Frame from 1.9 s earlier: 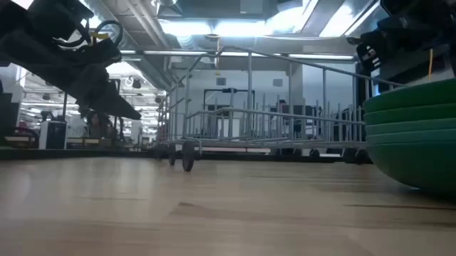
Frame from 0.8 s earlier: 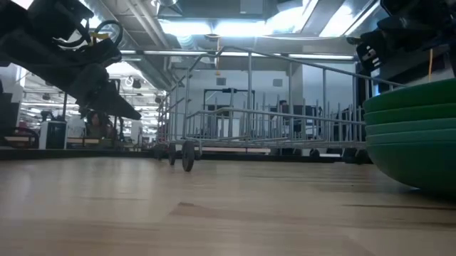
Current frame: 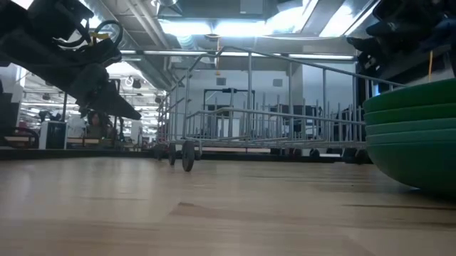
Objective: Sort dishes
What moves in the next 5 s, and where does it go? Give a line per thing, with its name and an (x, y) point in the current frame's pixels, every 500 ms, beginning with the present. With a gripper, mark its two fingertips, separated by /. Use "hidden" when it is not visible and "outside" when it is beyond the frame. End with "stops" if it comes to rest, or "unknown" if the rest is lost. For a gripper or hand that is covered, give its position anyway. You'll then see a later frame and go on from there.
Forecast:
green plate: (424, 103) (424, 103) (424, 103) (424, 103) (424, 103) (424, 103) (424, 103) (422, 99) (422, 99) (419, 92) (405, 43)
green plate: (424, 117) (424, 117) (424, 117) (424, 117) (424, 117) (424, 117) (424, 117) (422, 116) (422, 115) (418, 111) (405, 72)
stack of teal plates: (424, 153) (424, 153) (424, 153) (424, 153) (424, 153) (424, 153) (424, 153) (423, 152) (423, 152) (418, 151) (411, 151)
robot's right gripper: (368, 29)/(357, 43) outside outside (431, 8)/(416, 32) outside outside outside outside outside outside (451, 95)/(450, 97)

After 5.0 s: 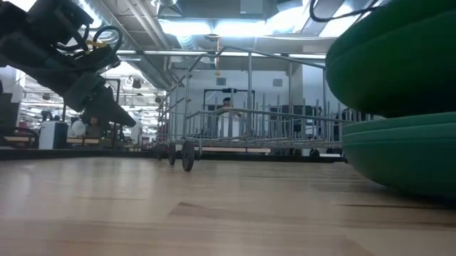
green plate: (405, 43) (400, 48) (403, 46) (403, 46) (403, 46) (403, 46) (404, 45) (404, 44) (404, 41) (401, 36) (395, 35)
green plate: (405, 72) (400, 81) (403, 82) (403, 82) (403, 82) (403, 82) (404, 82) (404, 81) (404, 80) (400, 83) (396, 90)
robot's left gripper: (136, 125)/(136, 125) (136, 125)/(136, 125) (135, 125)/(135, 125) (139, 120)/(139, 120) (164, 64)/(164, 64) (175, 31)/(175, 30) (256, 22)/(257, 16) (320, 61)/(335, 20) (330, 59)/(344, 22) (325, 75)/(341, 40) (325, 75)/(333, 60)
robot's right gripper: (451, 95)/(450, 97) (438, 95)/(437, 96) (440, 96)/(439, 97) (440, 96)/(439, 97) (440, 96)/(439, 97) (440, 96)/(439, 97) (443, 95)/(442, 96) (443, 95)/(442, 96) (441, 95)/(440, 96) (436, 93)/(435, 95) (431, 90)/(430, 92)

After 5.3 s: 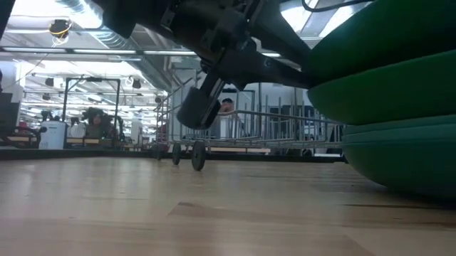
green plate: (395, 37) (392, 39) (392, 31) (395, 20) (399, 13) (398, 9) (390, 9) (389, 10) (384, 10) hidden hidden
green plate: (395, 90) (392, 88) (383, 78) (389, 71) stops
robot's left gripper: (323, 79)/(327, 73) (321, 84)/(322, 82) (323, 79)/(323, 79) (336, 60)/(337, 59) (349, 29)/(349, 28) outside (352, 5)/(352, 5) (352, 5)/(352, 5) (340, 21)/(340, 20) outside outside
robot's right gripper: (431, 90)/(430, 91) (430, 85)/(427, 90) (447, 78)/(443, 85) outside outside outside outside outside outside outside outside

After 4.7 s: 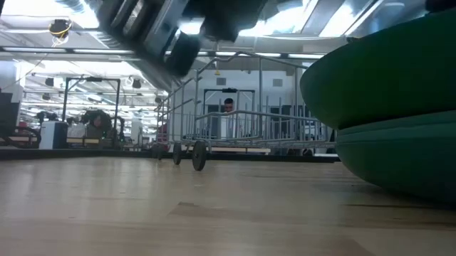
green plate: hidden hidden hidden hidden (268, 18) (265, 67) (268, 79) (265, 89) (268, 91) (269, 93) (266, 96)
robot's left gripper: outside outside outside outside outside (239, 46)/(239, 46) (252, 52)/(252, 52) (253, 53)/(253, 53) (254, 53)/(254, 53) (251, 54)/(251, 54) (252, 58)/(252, 58)
robot's right gripper: outside outside outside outside outside outside outside/(362, 1) outside/(359, 5) outside/(359, 5) outside/(356, 9) (320, 13)/(320, 24)

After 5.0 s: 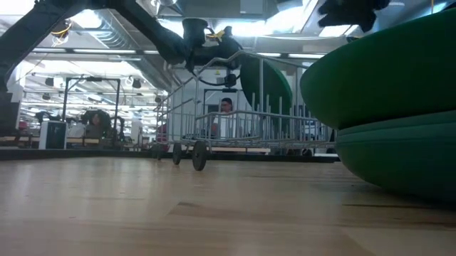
green plate: (266, 96) (267, 96) (267, 96) (270, 95) (269, 92) (268, 91) (268, 92) (266, 101) (264, 107) stops
wheeled wire dish rack: (276, 114) (276, 114) (276, 114) (275, 114) (273, 113) (272, 112) (271, 111) stops
robot's left gripper: (252, 58)/(252, 58) (252, 57)/(252, 57) (253, 56)/(253, 56) (256, 55)/(256, 55) (255, 51)/(255, 51) (255, 52)/(255, 52) (254, 60)/(254, 60) (254, 75)/(253, 77) (250, 70)/(251, 77) (253, 77)/(253, 85) (256, 74)/(256, 82)
robot's right gripper: (320, 13)/(320, 24) (300, 53)/(303, 62) (310, 57)/(311, 71) (303, 62)/(307, 74) (304, 76)/(307, 89) (311, 76)/(313, 90) (313, 78)/(315, 92) (314, 80)/(316, 93) (313, 79)/(315, 92) (313, 66)/(315, 81) (314, 57)/(315, 72)

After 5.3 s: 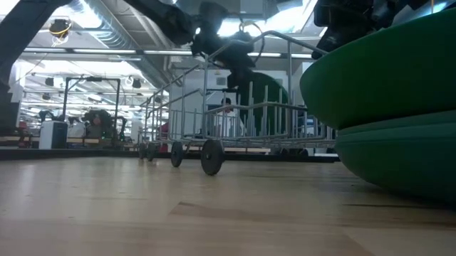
green plate: (390, 74) (390, 74) (390, 74) (390, 74) (395, 86) (401, 100) (406, 115) stops
robot's left gripper: (254, 66)/(255, 74) (240, 64)/(240, 71) (255, 41)/(258, 39) outside outside (305, 85)/(344, 51) (317, 90)/(348, 62) (320, 80)/(356, 47) (316, 67)/(357, 27) (311, 98)/(351, 64) (314, 105)/(347, 77)
robot's right gripper: (315, 58)/(316, 73) (319, 58)/(319, 73) outside/(350, 16) outside outside outside outside outside outside/(455, 52) outside outside

